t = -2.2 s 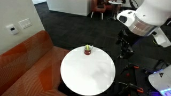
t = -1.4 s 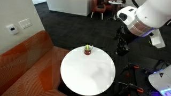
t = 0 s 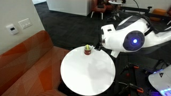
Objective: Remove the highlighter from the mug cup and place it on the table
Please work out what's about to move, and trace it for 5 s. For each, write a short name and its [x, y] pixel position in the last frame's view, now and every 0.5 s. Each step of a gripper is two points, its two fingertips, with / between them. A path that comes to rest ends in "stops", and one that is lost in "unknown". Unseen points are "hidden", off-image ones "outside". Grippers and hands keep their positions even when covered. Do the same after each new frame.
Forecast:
gripper: [101, 37]/[96, 46] [97, 40]/[91, 47] [97, 41]/[90, 47] [97, 42]/[89, 46] [95, 41]/[88, 45] [93, 43]/[86, 46] [93, 44]/[86, 47] [93, 44]/[86, 47] [92, 45]/[85, 47] [90, 46]/[86, 47] [90, 46]/[86, 47]

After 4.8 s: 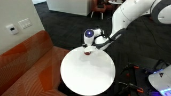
yellow highlighter: hidden hidden hidden hidden hidden hidden hidden [87, 48] [89, 52] [91, 54] [93, 55]
gripper: [90, 46]/[85, 47] [90, 46]/[86, 47] [90, 46]/[87, 47] [89, 47]/[87, 47] [87, 45]/[86, 45] [87, 42]/[85, 43] [87, 41]/[85, 41] [86, 42]/[85, 43] [88, 49]/[86, 50] [91, 50]/[89, 52] [91, 51]/[90, 52]

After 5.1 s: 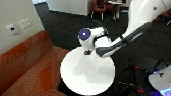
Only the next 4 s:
yellow highlighter: [93, 55] [92, 65] [89, 71] [87, 75] [87, 77] [86, 77] [86, 77] [86, 76] [87, 76]
gripper: [91, 51]/[90, 53] [89, 61]/[87, 62] [86, 67]/[85, 68] [84, 71]/[83, 73] [83, 73]/[82, 75] [83, 73]/[82, 76] [84, 70]/[80, 77] [83, 68]/[78, 75] [84, 67]/[79, 75]

